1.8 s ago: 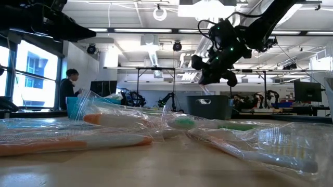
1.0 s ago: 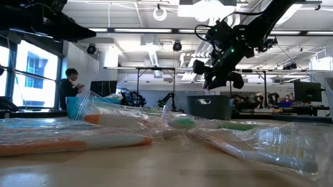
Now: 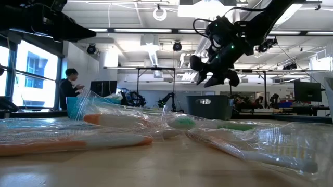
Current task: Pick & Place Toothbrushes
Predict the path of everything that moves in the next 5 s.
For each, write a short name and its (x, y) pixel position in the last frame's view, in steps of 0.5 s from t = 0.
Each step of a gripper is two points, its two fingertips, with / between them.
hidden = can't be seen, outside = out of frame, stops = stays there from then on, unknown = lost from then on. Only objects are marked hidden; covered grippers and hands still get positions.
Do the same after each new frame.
robot's right gripper: (197, 83)/(203, 86) (182, 66)/(187, 69) (172, 55)/(177, 57) (164, 48)/(168, 52) (172, 70)/(176, 74) (171, 67)/(174, 71) (160, 40)/(162, 45) (183, 55)/(184, 61) (199, 59)/(200, 64) (185, 87)/(185, 89) (175, 112)/(175, 113)

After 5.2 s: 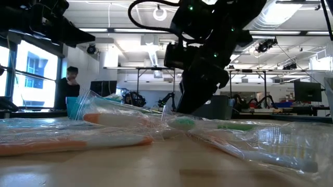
wrapped green toothbrush: (147, 111) (147, 111) (152, 111) (162, 61) (160, 47) (158, 33) (151, 26) (138, 33) (135, 44) stops
robot's left gripper: (95, 39)/(95, 39) (95, 39)/(95, 39) (95, 39)/(95, 39) (95, 39)/(95, 39) (95, 39)/(95, 39) (99, 40)/(97, 38) (107, 33)/(106, 26) (116, 32)/(114, 24) (123, 32)/(120, 25) (123, 32)/(121, 26) (122, 30)/(121, 28)
robot's right gripper: (176, 122)/(175, 121) (175, 123)/(175, 122) (176, 121)/(176, 121) (182, 70)/(182, 70) (178, 39)/(179, 39) (175, 39)/(175, 39) (160, 32)/(160, 32) (148, 44)/(148, 44) (143, 56)/(143, 56) stops

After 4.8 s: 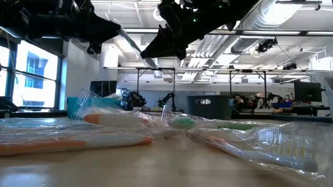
wrapped green toothbrush: (134, 45) (133, 45) (133, 47) (133, 48) (133, 49) (133, 50) (132, 53) (130, 56) (128, 58) (112, 58) (92, 60)
robot's left gripper: (122, 31)/(121, 27) (122, 29)/(121, 28) (122, 30)/(122, 29) (122, 33)/(121, 32) (122, 33)/(121, 32) (122, 34)/(121, 33) (121, 36)/(121, 35) (121, 41)/(121, 40) (123, 45)/(123, 44) (109, 40)/(110, 40) (90, 43)/(91, 43)
robot's right gripper: (143, 56)/(143, 56) (143, 56)/(143, 56) (142, 55)/(143, 56) (151, 40)/(155, 45) (182, 31)/(184, 38) (181, 36)/(181, 37) (190, 39)/(190, 40) (208, 29)/(208, 30) (218, 27)/(218, 28) (220, 41)/(221, 41) (221, 41)/(221, 41)

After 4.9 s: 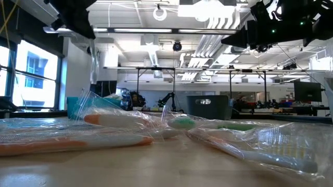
wrapped green toothbrush: (93, 57) (88, 73) hidden hidden hidden hidden hidden hidden hidden hidden hidden
robot's left gripper: (94, 39)/(95, 39) (88, 49)/(89, 49) (91, 72)/(92, 72) (89, 82)/(91, 82) (87, 80)/(94, 81) (97, 78)/(102, 78) (101, 64)/(101, 64) (103, 43)/(103, 43) (98, 39)/(98, 39) (89, 39)/(89, 39) (85, 37)/(85, 37)

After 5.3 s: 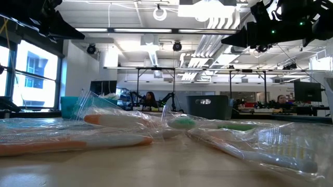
robot's right gripper: (221, 41)/(221, 41) (221, 41)/(221, 41) (220, 41)/(221, 41) (218, 34)/(218, 34) (208, 39)/(208, 39) (197, 51)/(197, 51) (199, 55)/(199, 55) (198, 63)/(198, 63) (193, 80)/(193, 80) (200, 87)/(200, 87) (201, 99)/(204, 101)

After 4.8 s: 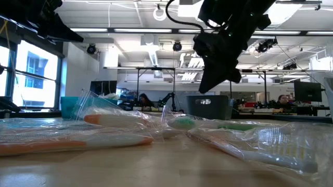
wrapped pink toothbrush: hidden hidden hidden hidden hidden hidden (215, 82) (218, 53) (219, 51) (217, 58) (214, 71)
robot's right gripper: (201, 92)/(202, 92) (198, 116)/(202, 117) (195, 121)/(200, 120) (201, 125)/(205, 123) (207, 127)/(208, 126) (208, 125)/(208, 125) (212, 84)/(213, 84) (221, 50)/(221, 50) (224, 50)/(225, 50) (219, 60)/(220, 61) (211, 70)/(212, 71)

